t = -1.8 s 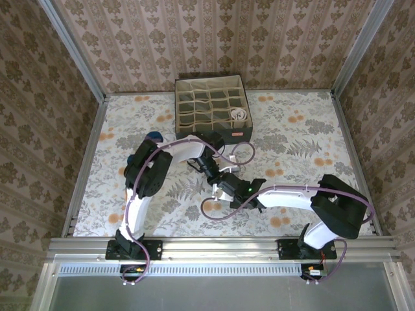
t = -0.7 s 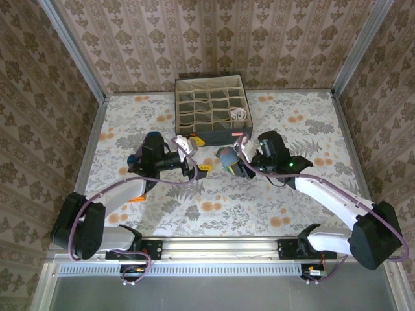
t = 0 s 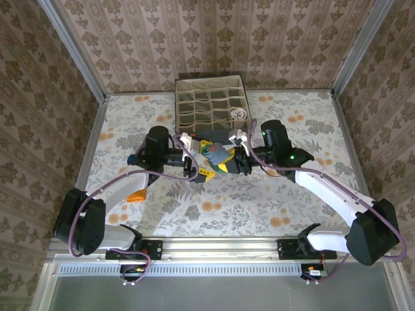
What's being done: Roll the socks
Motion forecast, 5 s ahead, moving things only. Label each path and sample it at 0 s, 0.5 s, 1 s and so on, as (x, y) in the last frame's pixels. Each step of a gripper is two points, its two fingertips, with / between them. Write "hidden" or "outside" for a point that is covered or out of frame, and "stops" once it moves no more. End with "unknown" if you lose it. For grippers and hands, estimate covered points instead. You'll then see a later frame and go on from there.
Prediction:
blue and green rolled socks: (216, 157) (214, 153) (213, 135) (208, 109) hidden hidden hidden hidden hidden hidden (202, 108)
robot's left gripper: (216, 152)/(215, 173) (215, 164)/(214, 166) (209, 134)/(210, 136) (206, 107)/(207, 108) (204, 105)/(205, 106) (198, 106)/(199, 107) (197, 110)/(198, 111) (201, 112)/(202, 113) (197, 110)/(205, 117) (191, 88)/(203, 99) (145, 116)/(156, 117)
robot's right gripper: (220, 164)/(221, 161) (217, 166)/(217, 163) (232, 137)/(239, 134) (243, 120)/(255, 121) (242, 125)/(253, 126) (242, 125)/(252, 126) (242, 125)/(251, 126) (241, 125)/(251, 126) (241, 125)/(251, 125) (240, 122)/(251, 122) (232, 121)/(244, 120)

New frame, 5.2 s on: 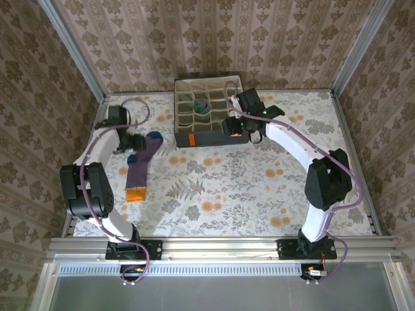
purple socks with orange cuffs: (141, 166) (153, 169) (171, 176) (179, 180) (188, 176) (197, 174) (203, 178) stops
robot's left gripper: (133, 148)/(143, 146) (150, 176)/(157, 174) (186, 188)/(194, 189) (161, 180)/(171, 179) (157, 183)/(167, 182) (174, 175)/(183, 178) (198, 196)/(202, 206) (206, 202)/(208, 214) (210, 204)/(211, 211) (211, 204)/(211, 204) (203, 206)/(203, 206)
robot's right gripper: (227, 128)/(239, 125) (215, 160)/(226, 154) (210, 212)/(212, 197) (196, 213)/(192, 200) (193, 207)/(193, 206) (218, 198)/(218, 198) (218, 204)/(218, 204) (216, 208)/(216, 207) (216, 209)/(216, 209) (216, 210)/(219, 204) (213, 213)/(216, 205)

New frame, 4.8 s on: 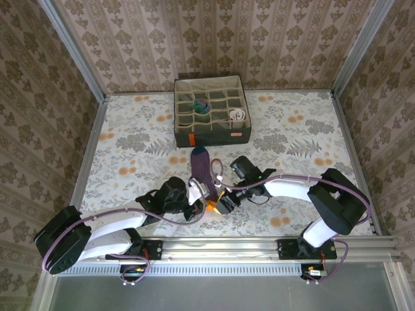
robot's left gripper: (207, 204)/(207, 204) (202, 206)/(202, 206) (202, 205)/(202, 206) (200, 199)/(203, 201) (202, 191)/(205, 199) (203, 206)/(203, 211) (202, 209)/(201, 215) (206, 202)/(205, 211) (211, 203)/(211, 203) (222, 210)/(222, 210) (215, 212)/(215, 212)
robot's right gripper: (215, 210)/(218, 203) (213, 212)/(217, 205) (210, 203)/(213, 198) (215, 200)/(215, 200) (213, 200)/(214, 200) (213, 200)/(214, 199) (213, 200)/(214, 199) (213, 200)/(214, 200) (216, 198)/(217, 198) (226, 200)/(233, 196) (222, 199)/(226, 197)

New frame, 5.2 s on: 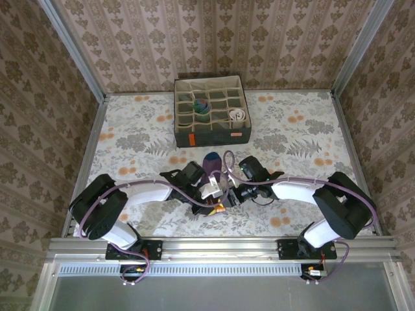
robot's left gripper: (214, 210)/(214, 210) (213, 209)/(213, 209) (211, 206)/(211, 206) (207, 199)/(209, 202) (200, 190)/(206, 198) (210, 197)/(210, 198) (207, 197)/(207, 197) (209, 196)/(210, 196) (210, 196)/(210, 196) (209, 196)/(209, 196) (192, 184)/(196, 185)
robot's right gripper: (219, 203)/(222, 201) (217, 207)/(221, 204) (219, 206)/(221, 205) (221, 202)/(221, 202) (222, 200)/(222, 200) (221, 200)/(221, 200) (218, 196)/(223, 195) (218, 199)/(222, 190) (222, 205)/(221, 193) (218, 197)/(218, 194) (211, 206)/(211, 205)

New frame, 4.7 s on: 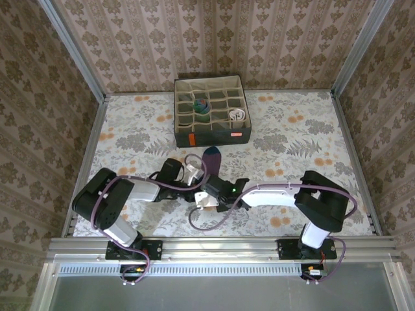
purple socks with orange cuffs: (211, 176) (212, 179) (213, 182) (217, 185) (219, 185) (221, 183) (222, 182) stops
robot's left gripper: (207, 196)/(208, 196) (187, 176)/(191, 177) (185, 183)/(187, 186) (204, 200)/(206, 208) (208, 203)/(209, 211) (217, 204)/(217, 204) (219, 199)/(219, 199) (219, 197)/(219, 197) (216, 193)/(217, 196) (215, 192)/(216, 201) (219, 193)/(218, 202)
robot's right gripper: (217, 196)/(217, 195) (211, 208)/(211, 207) (214, 209)/(214, 208) (217, 209)/(217, 208) (218, 209)/(218, 208) (224, 205)/(228, 202) (226, 193)/(233, 189) (223, 195)/(229, 192) (226, 193)/(226, 193) stops

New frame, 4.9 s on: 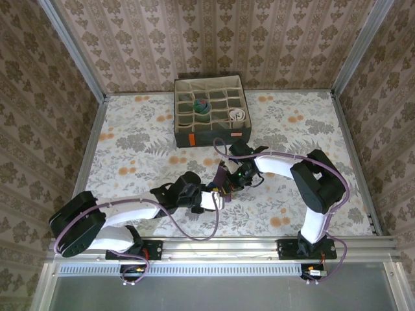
robot's left gripper: (218, 194)/(217, 203) (220, 193)/(219, 203) (223, 191)/(222, 197) (224, 187)/(224, 188) (222, 186)/(222, 187) (221, 186)/(221, 187) (214, 182)/(215, 188) (216, 182)/(216, 192) (220, 185)/(219, 194) (221, 189)/(221, 189) (220, 186)/(220, 186)
robot's right gripper: (226, 192)/(226, 192) (226, 192)/(226, 192) (229, 192)/(229, 192) (230, 185)/(237, 184) (228, 181)/(235, 179) (225, 183)/(227, 183) (226, 184)/(226, 184) (228, 184)/(228, 184) (229, 185)/(229, 185) (231, 185)/(237, 185) (228, 179)/(236, 178)

